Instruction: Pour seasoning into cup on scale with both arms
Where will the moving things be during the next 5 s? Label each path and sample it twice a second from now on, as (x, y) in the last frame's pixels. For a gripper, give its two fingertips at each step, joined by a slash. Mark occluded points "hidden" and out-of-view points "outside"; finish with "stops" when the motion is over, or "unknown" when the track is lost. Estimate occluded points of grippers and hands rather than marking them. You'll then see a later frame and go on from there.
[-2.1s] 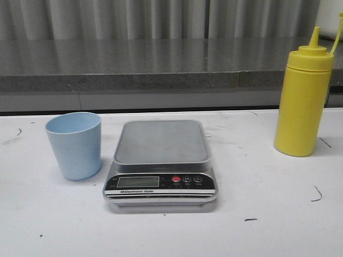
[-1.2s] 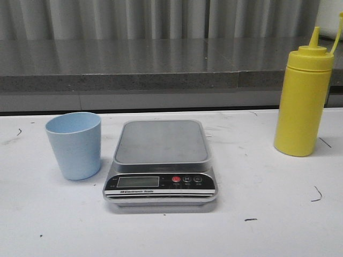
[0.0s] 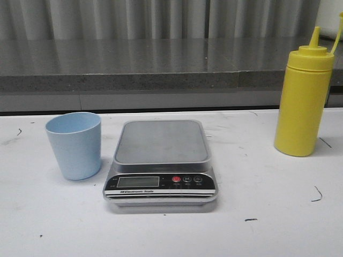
light blue plastic cup: (75, 145) (75, 145) (75, 145) (75, 145) (75, 145) (75, 145) (74, 143) (91, 102) (111, 70) (137, 92) (155, 109)
robot's left gripper: outside outside outside outside (9, 94)/(41, 96) (44, 128)/(72, 131) (54, 139)/(65, 141) (55, 130)/(57, 130) (107, 54)/(109, 54) (139, 93)/(141, 93) (134, 103)/(149, 104)

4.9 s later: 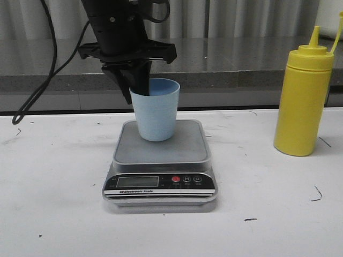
robot's left gripper: (138, 103)/(144, 104) (126, 66)/(146, 67) outside outside stops
robot's right gripper: outside outside outside outside outside outside outside outside (304, 106)/outside (285, 120)/(327, 115) (273, 111)/(312, 107)

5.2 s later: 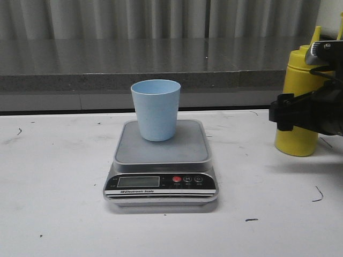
yellow squeeze bottle: (303, 99) (297, 71) (291, 43) (268, 36) (244, 36) (238, 26) (240, 35) (276, 35) (312, 52) (310, 76) (303, 89)
robot's right gripper: (272, 108)/(310, 105) (269, 110)/(299, 109) (267, 77)/(296, 69) (244, 57)/(258, 34) (245, 58)/(239, 28) (246, 32)/(228, 7) (242, 47)/(234, 18) (259, 63)/(281, 45) (288, 77)/(316, 67) (276, 97)/(303, 91) (267, 104)/(292, 98)

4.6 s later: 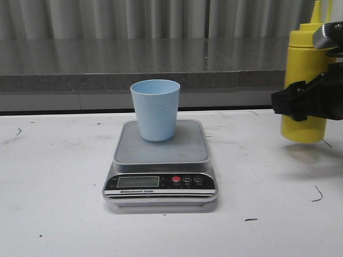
yellow squeeze bottle: (308, 81) (301, 91) (299, 97) stops
robot's right gripper: (272, 98)/(298, 93) (266, 112)/(291, 106) (262, 114)/(292, 109) (284, 118)/(320, 115) outside outside outside stops

